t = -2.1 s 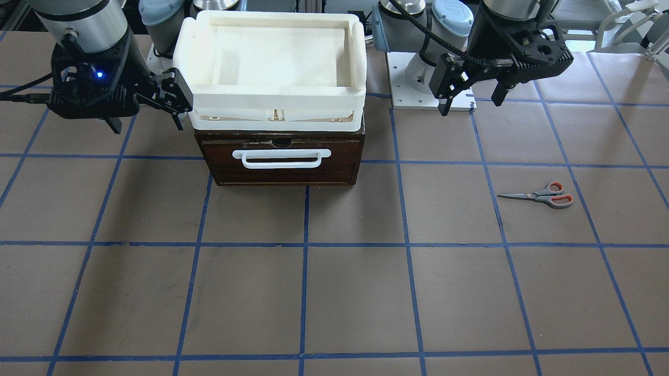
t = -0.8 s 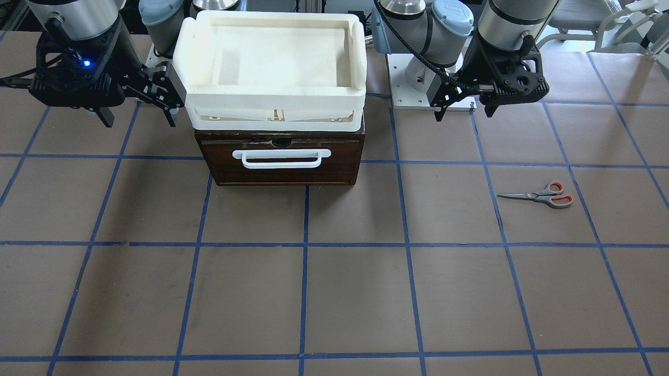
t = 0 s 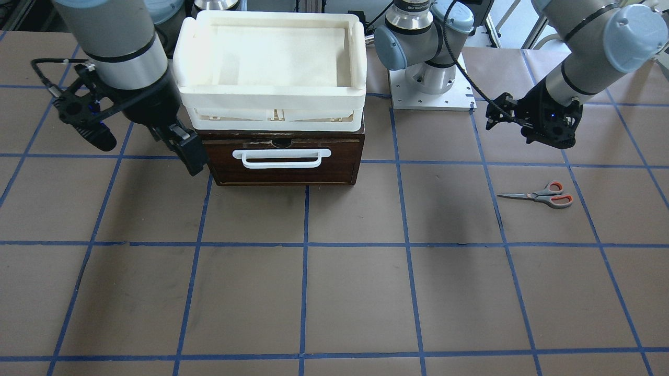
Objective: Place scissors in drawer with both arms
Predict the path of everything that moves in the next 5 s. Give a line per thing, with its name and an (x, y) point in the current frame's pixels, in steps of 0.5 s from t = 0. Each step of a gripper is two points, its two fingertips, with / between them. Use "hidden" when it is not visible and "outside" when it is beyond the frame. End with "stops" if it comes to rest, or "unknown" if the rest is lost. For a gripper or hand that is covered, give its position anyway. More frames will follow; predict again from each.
robot's left gripper: (523, 140)/(486, 128) (555, 150)/(525, 127) (565, 176)/(541, 149) (561, 198)/(542, 170) (546, 204)/(531, 176) (540, 208)/(528, 179) (537, 210)/(527, 181) (539, 210)/(530, 181) (539, 211)/(531, 183) (538, 210)/(531, 186) (535, 204)/(531, 193)
robot's right gripper: (195, 170)/(161, 138) (239, 185)/(218, 147) (262, 197)/(250, 156) (277, 200)/(270, 159) (285, 203)/(280, 162) (288, 200)/(283, 159) (286, 192)/(281, 152) (285, 189)/(280, 150) (288, 189)/(284, 150) (289, 192)/(285, 153) (289, 194)/(284, 156)

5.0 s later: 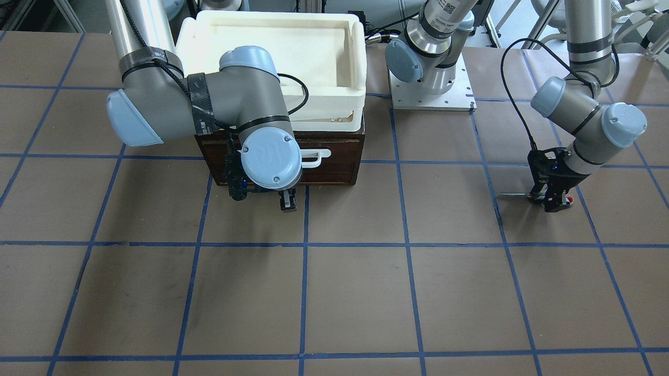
orange-handled scissors: (541, 195) (557, 197) (572, 198) (565, 184) (534, 154) (510, 147) (488, 144) (465, 142) stops
wooden drawer with white handle: (280, 155) (280, 155) (280, 156) (280, 158) (279, 160) (278, 164) (277, 168) (276, 171) (276, 176) (275, 180) (274, 184)
robot's left gripper: (535, 204)/(531, 193) (540, 205)/(536, 194) (566, 213)/(562, 200) (585, 194)/(579, 178) (547, 164)/(539, 147) (470, 155)/(463, 138) (455, 154)/(448, 138) stops
robot's right gripper: (289, 194)/(284, 156) (288, 197)/(283, 158) (289, 202)/(284, 163) (288, 211)/(283, 173) (289, 222)/(282, 183) (286, 233)/(277, 194) (287, 244)/(277, 205) (283, 254)/(272, 214) (282, 264)/(271, 223) (285, 271)/(273, 231) (285, 284)/(272, 244)

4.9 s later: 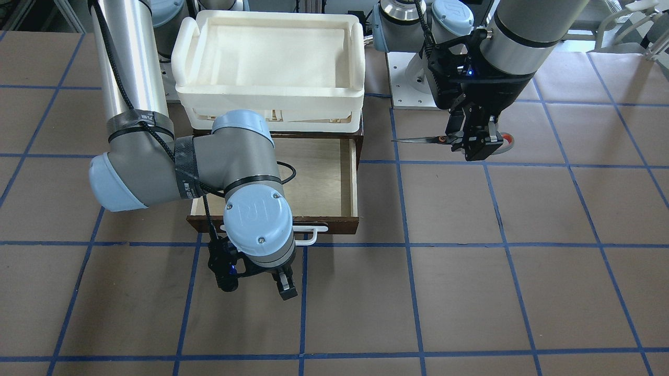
orange-handled scissors: (461, 140) (460, 141) (458, 142) (456, 143) (454, 144) (423, 146) (384, 149) (340, 154) (316, 163) (298, 172) (284, 179)
robot's left gripper: (456, 152)/(450, 135) (455, 153)/(449, 136) (452, 154)/(447, 138) (451, 155)/(446, 139) (450, 156)/(445, 139) (420, 158)/(417, 142) (380, 162)/(377, 146) (323, 168)/(322, 152) (295, 176)/(295, 160) (286, 188)/(286, 173) (279, 184)/(279, 169)
robot's right gripper: (286, 282)/(273, 241) (283, 287)/(270, 246) (281, 281)/(268, 240) (278, 275)/(266, 234) (277, 269)/(267, 233) (273, 267)/(262, 226) (227, 259)/(207, 218) (194, 219)/(153, 189) (191, 179)/(135, 168) (190, 161)/(130, 153) (205, 156)/(147, 151)

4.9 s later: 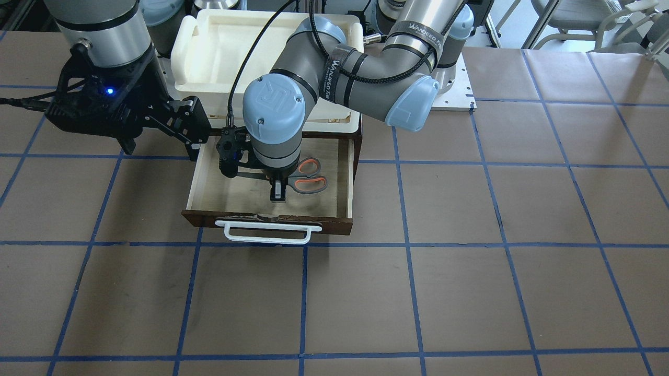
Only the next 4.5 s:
robot's left gripper: (280, 186)/(280, 170) (279, 180)/(279, 164) (277, 183)/(278, 143) (292, 172)/(287, 132) (341, 164)/(320, 126) (402, 138)/(354, 116) (441, 121)/(389, 118) (479, 108)/(429, 112) (489, 108)/(439, 115) (487, 105)/(437, 111)
robot's right gripper: (198, 157)/(140, 151) (209, 156)/(152, 152) (196, 152)/(138, 146) (191, 146)/(134, 139) (192, 141)/(135, 135) (200, 137)/(142, 134) stops

